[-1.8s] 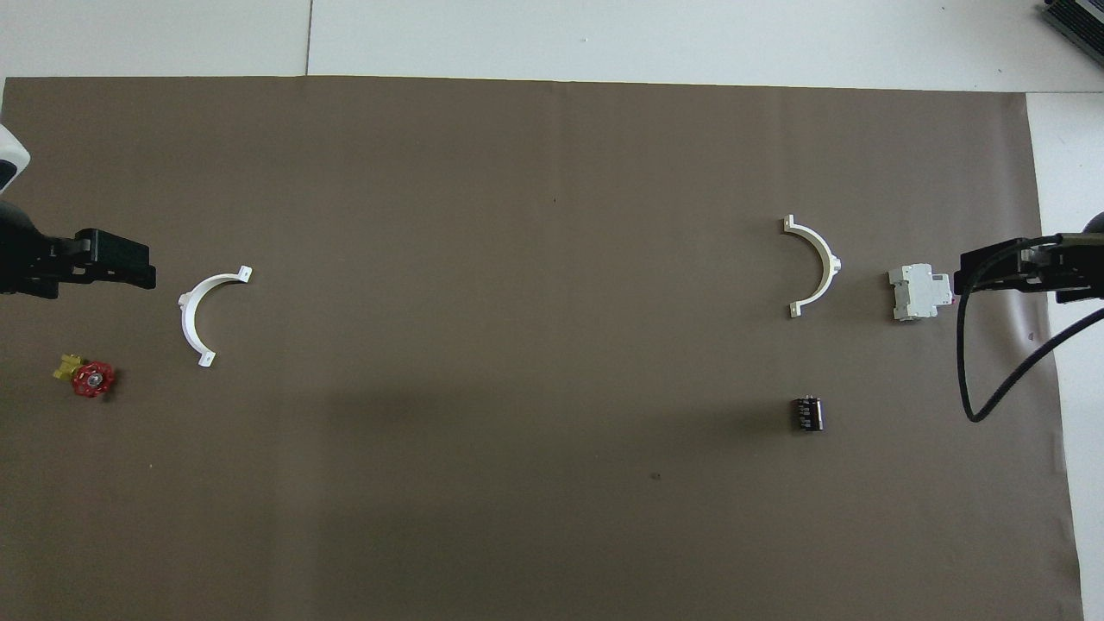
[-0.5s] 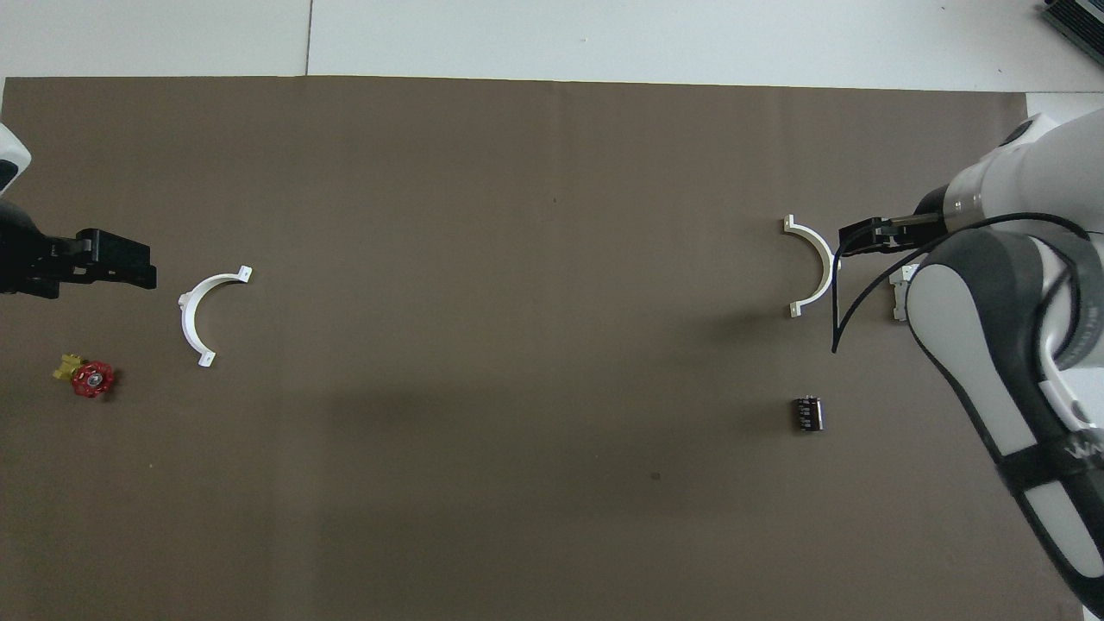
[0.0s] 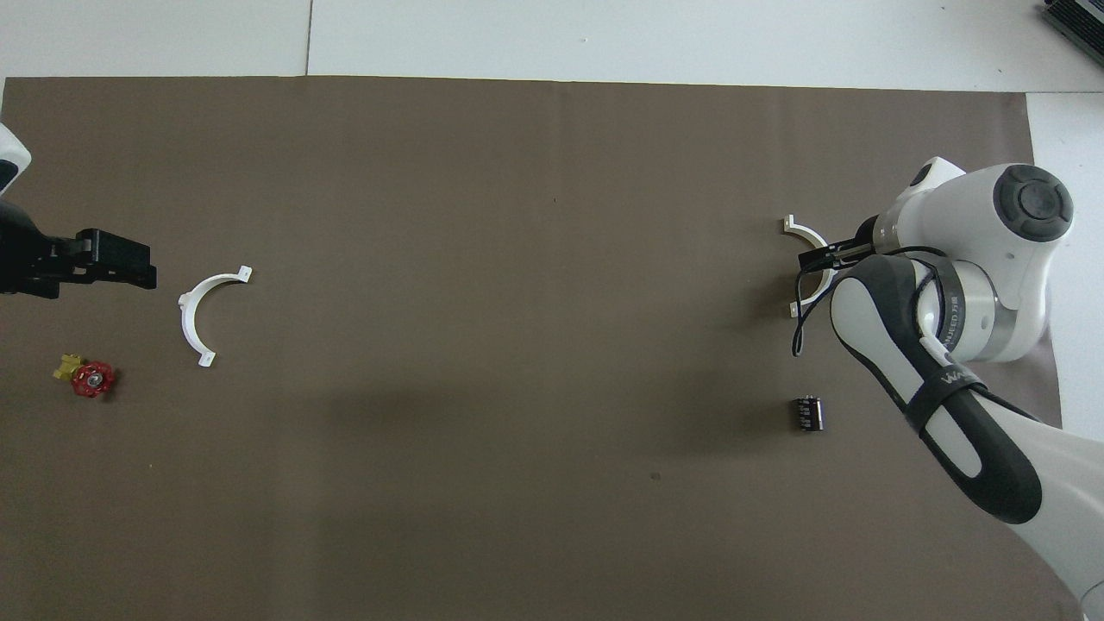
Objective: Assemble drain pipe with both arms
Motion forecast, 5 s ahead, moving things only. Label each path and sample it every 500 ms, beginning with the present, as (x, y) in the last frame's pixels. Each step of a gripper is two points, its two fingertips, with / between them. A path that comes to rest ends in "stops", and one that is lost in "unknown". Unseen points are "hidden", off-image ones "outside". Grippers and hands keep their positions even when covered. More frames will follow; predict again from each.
white half-ring pipe clamp: (812, 266) (812, 266) (811, 265) (801, 255) (708, 256) (606, 285) (570, 313) (566, 327) stops
robot's left gripper: (144, 276)/(51, 286) (144, 276)/(51, 285) (144, 276)/(51, 285) (144, 276)/(51, 285) (144, 276)/(51, 285) (144, 276)/(51, 285) (144, 276)/(51, 285) (144, 276)/(51, 285) (144, 276)/(51, 285) (144, 275)/(51, 285) (162, 259)/(75, 263)
robot's right gripper: (864, 251)/(806, 263) (850, 253)/(801, 265) (836, 258)/(820, 262) (831, 242)/(819, 245) (733, 246)/(719, 247) (620, 286)/(606, 286) (597, 310)/(584, 311) (590, 323)/(577, 325) (598, 325)/(573, 328) (615, 308)/(554, 313) (714, 248)/(648, 240)

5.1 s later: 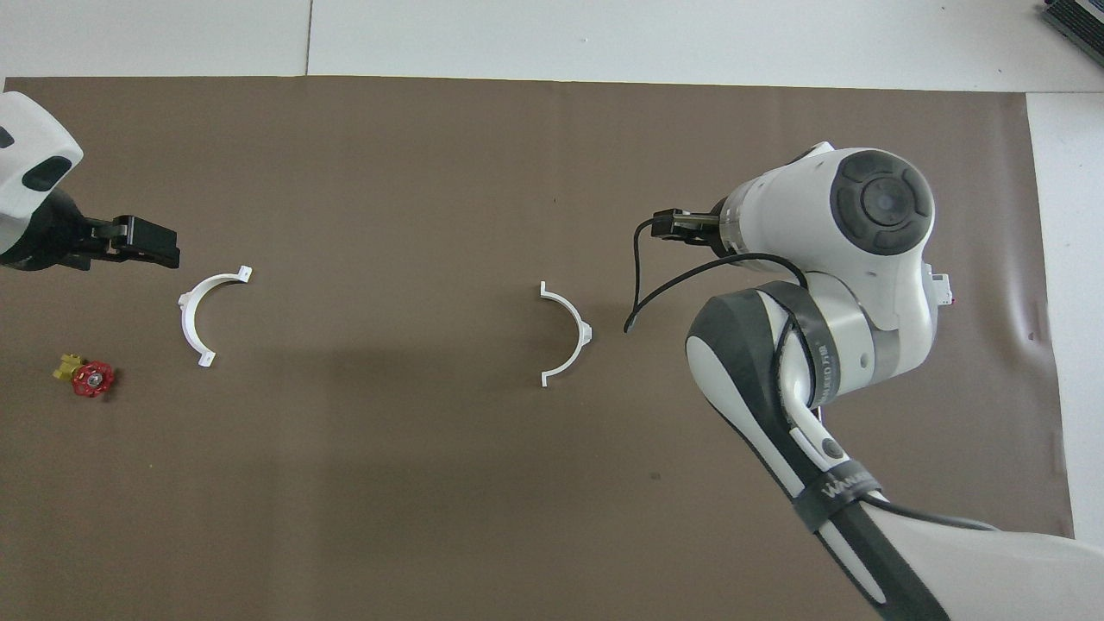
robot's left gripper: (166, 256)/(81, 259) (192, 249)/(115, 247) (196, 257)/(124, 254) (196, 274)/(129, 267) (214, 288)/(150, 282) (223, 300)/(161, 294) (222, 304)/(160, 299) (223, 301)/(161, 300) (225, 300)/(163, 299) (223, 298)/(166, 297) (214, 295)/(183, 295)
robot's right gripper: (731, 242)/(664, 232) (877, 231)/(804, 214) (1024, 268)/(939, 250) (1050, 285)/(960, 269) (1055, 284)/(964, 269) (1074, 284)/(979, 271) stops

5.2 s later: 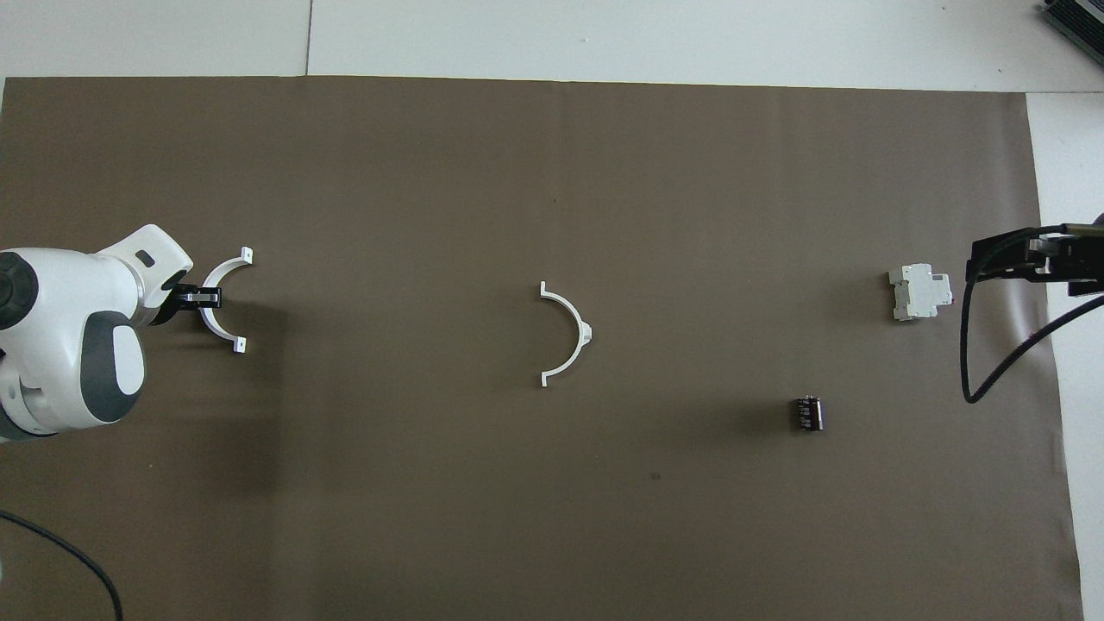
white half-ring pipe clamp: (224, 300) (226, 295) (246, 285) (314, 280) (384, 294) (436, 299) (468, 301) (478, 305) (491, 312) (498, 317) (502, 321)
robot's left gripper: (210, 294)/(188, 294) (206, 292)/(192, 292) (215, 284)/(201, 284) (301, 282)/(287, 285) (362, 298)/(348, 302) (408, 299)/(394, 300) (451, 292)/(437, 293) (460, 300)/(446, 300) (475, 309)/(461, 309) (481, 314)/(467, 314) (488, 318)/(474, 318)

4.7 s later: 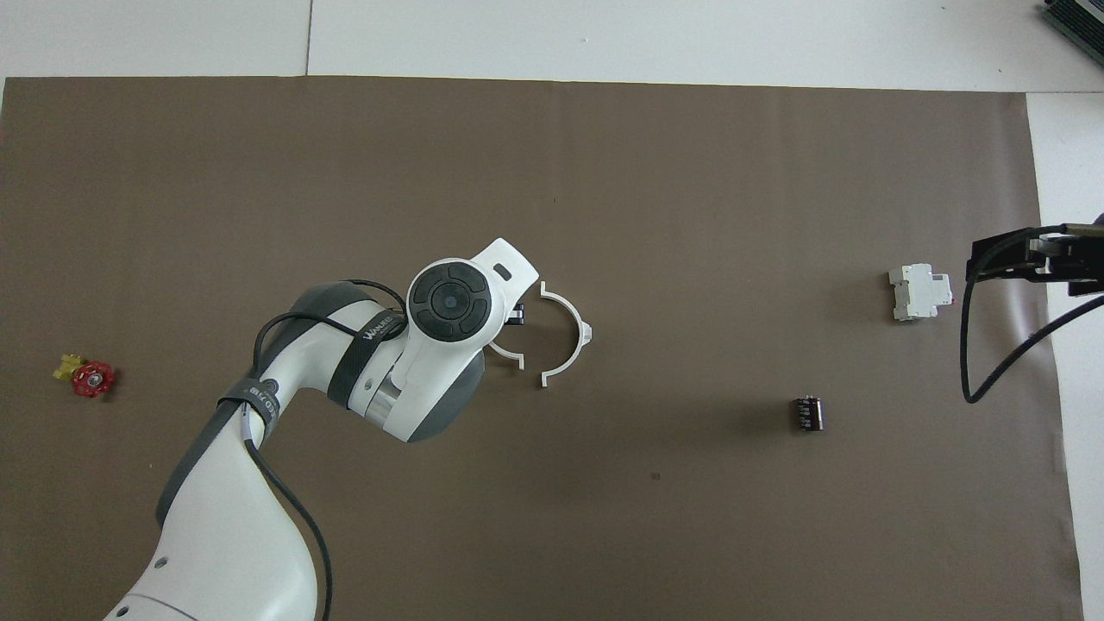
robot's left gripper: (482, 314)/(469, 314) (491, 321)/(477, 321) (491, 324)/(477, 324) (498, 328)/(485, 328) stops

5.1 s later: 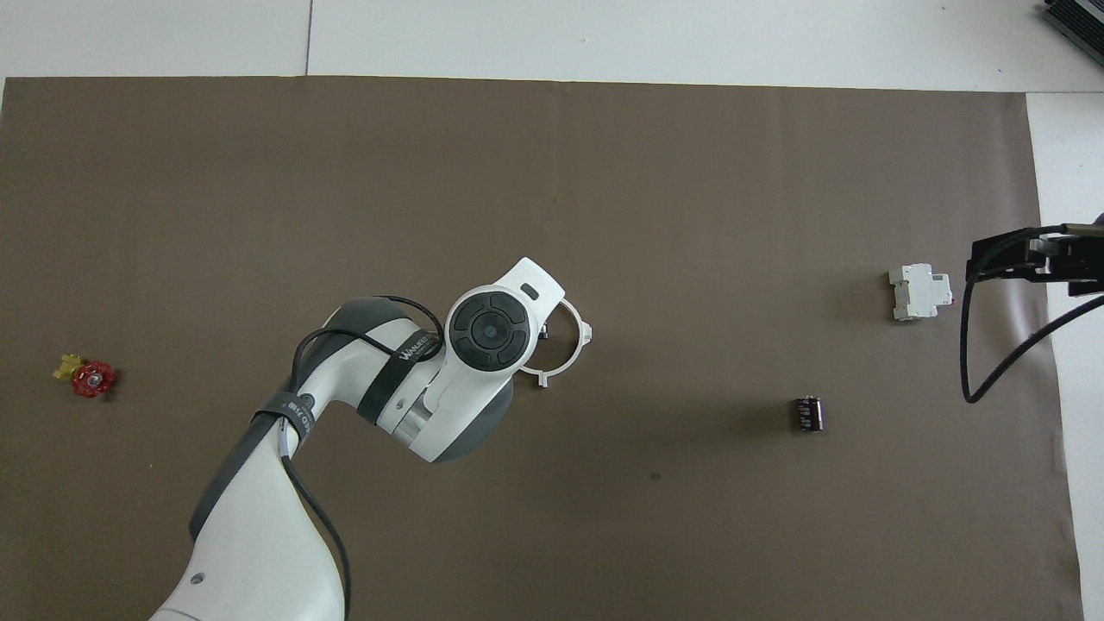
robot's left gripper: (505, 328)/(487, 329) (514, 326)/(478, 328) (521, 316)/(460, 319) (482, 291)/(414, 293) (362, 258)/(290, 250) (218, 249)/(144, 234) (167, 238)/(88, 230) (131, 234)/(43, 232) (120, 260)/(29, 263) (98, 294)/(1, 302) (104, 307)/(7, 314)

